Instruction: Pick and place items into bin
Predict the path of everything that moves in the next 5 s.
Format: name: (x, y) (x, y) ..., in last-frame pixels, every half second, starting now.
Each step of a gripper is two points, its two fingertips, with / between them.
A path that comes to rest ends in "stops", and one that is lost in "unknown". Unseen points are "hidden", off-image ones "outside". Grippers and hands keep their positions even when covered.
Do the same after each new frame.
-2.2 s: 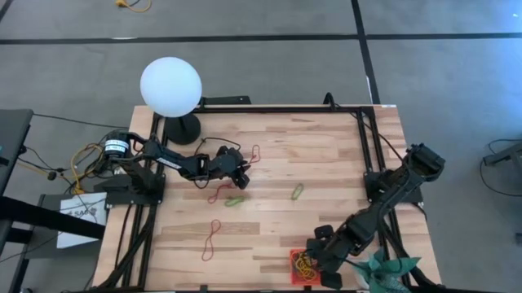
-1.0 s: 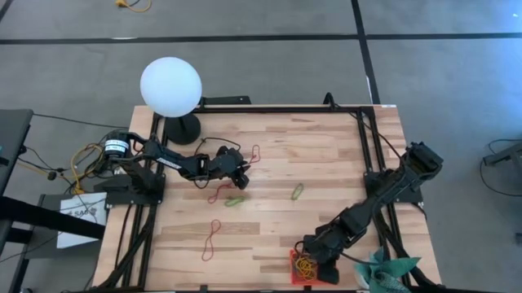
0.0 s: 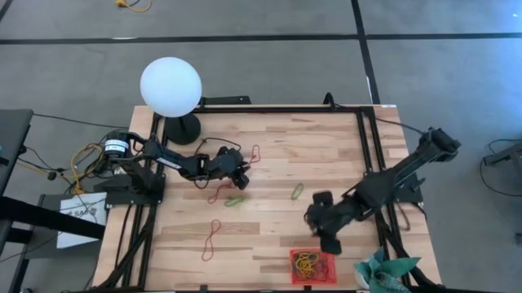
robot's left gripper: (248, 163)/(250, 167) (247, 160)/(249, 163) (231, 174)/(233, 178) (222, 178)/(224, 182) stops
robot's right gripper: (312, 235)/(311, 229) (295, 177)/(297, 172) (268, 167)/(269, 162) (256, 159)/(258, 154) (253, 159)/(255, 155) (250, 157)/(252, 153) (252, 158)/(253, 157) (256, 164)/(257, 161) (252, 164)/(254, 156) (254, 166)/(256, 159) (256, 164)/(256, 164)

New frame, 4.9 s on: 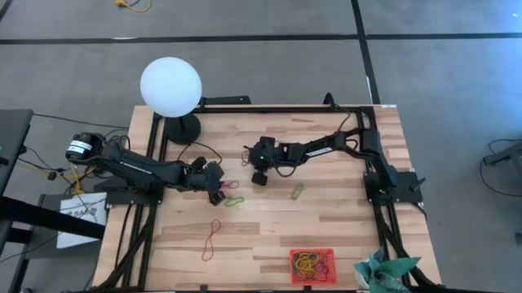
red rubber band: (250, 160) (279, 189) (299, 228) (320, 267) stops
robot's right gripper: (255, 162)/(255, 161) (278, 177)/(278, 177) (323, 244)/(323, 244) (318, 259)/(318, 259) (317, 273)/(317, 268) (294, 243)/(293, 238) (295, 245)/(293, 241) (298, 210)/(297, 206) (286, 201)/(286, 197) (275, 199)/(275, 195) (270, 184)/(271, 180)

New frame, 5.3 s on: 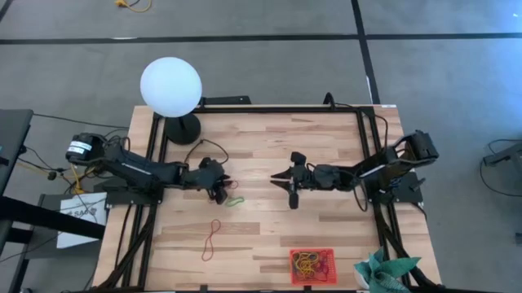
red rubber band: (223, 190) (223, 190) (224, 190) (226, 189) (235, 190) (247, 194) (249, 197) (249, 199) (255, 201) (285, 218) (318, 271)
robot's left gripper: (231, 178)/(232, 182) (228, 181)/(230, 185) (229, 184)/(230, 188) (228, 183)/(229, 187) (244, 192)/(244, 193) (253, 191)/(253, 191) (253, 191)/(253, 191) (253, 191)/(253, 191) (251, 189)/(251, 192) (245, 184)/(246, 189) (243, 184)/(245, 189)
robot's right gripper: (270, 180)/(271, 177) (270, 174)/(271, 170) (270, 173)/(271, 169) (270, 173)/(271, 169) (270, 182)/(270, 178) (264, 193)/(263, 186) (255, 195)/(254, 184) (254, 191)/(254, 190) (257, 192)/(257, 192) (286, 216)/(286, 216) (317, 269)/(317, 269)

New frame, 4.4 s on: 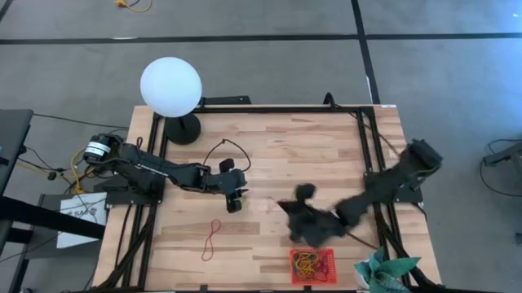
red rubber band: (277, 205) (318, 271) (318, 269) (312, 265) (308, 262) (314, 263) stops
robot's left gripper: (247, 184)/(248, 189) (243, 184)/(245, 189) (243, 185)/(245, 191) (243, 186)/(245, 191) (239, 198)/(240, 203) (216, 214)/(216, 220) (213, 214)/(214, 220) (213, 217)/(214, 222) (216, 222)/(217, 227) stops
robot's right gripper: (278, 201)/(278, 201) (317, 272)/(317, 272) (317, 271)/(317, 270) (306, 266)/(306, 263) (291, 242)/(291, 239) (278, 213)/(279, 211) (277, 206)/(278, 204) stops

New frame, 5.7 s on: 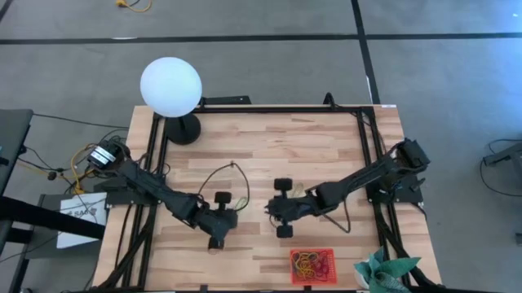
red rubber band: (219, 238) (225, 231) (231, 225) (233, 225) hidden hidden hidden hidden (306, 255) (317, 263) (321, 267)
robot's left gripper: (235, 222)/(235, 222) (239, 211)/(239, 211) (238, 211)/(238, 211) (238, 211)/(238, 211) (240, 206)/(240, 206) (240, 208)/(240, 208) (241, 201)/(241, 206) (231, 192)/(233, 198) stops
robot's right gripper: (266, 211)/(265, 207) (246, 218)/(246, 208) (242, 219)/(243, 210) (242, 217)/(242, 209) (241, 210)/(242, 206) (241, 208)/(242, 208) (243, 208)/(243, 208) (262, 223)/(262, 223) (312, 262)/(312, 262) (326, 278)/(325, 278) (329, 284)/(329, 283)

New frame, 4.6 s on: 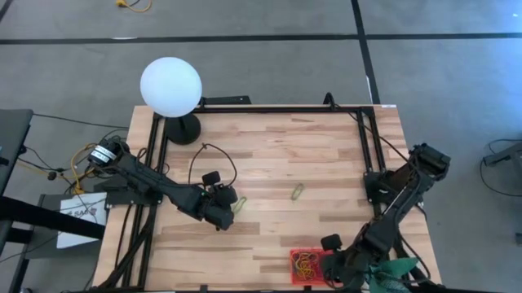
green rubber band: (239, 204) (239, 204) (239, 204) (239, 204) hidden hidden hidden hidden hidden hidden (266, 208)
robot's left gripper: (230, 192)/(232, 198) (230, 192)/(232, 198) (230, 192)/(232, 198) (231, 185)/(233, 191) (239, 194)/(241, 199) (244, 198)/(245, 199) (257, 207)/(257, 207) (263, 210)/(263, 210) (266, 202)/(266, 202) stops
robot's right gripper: (327, 279)/(327, 279) (326, 281)/(325, 280) (316, 264)/(316, 260) (312, 260)/(312, 254) (308, 225)/(307, 219) (305, 211)/(305, 206) (271, 211)/(272, 205) (268, 210)/(269, 204) (267, 205)/(268, 199) (268, 201)/(268, 199) (268, 200)/(268, 200)

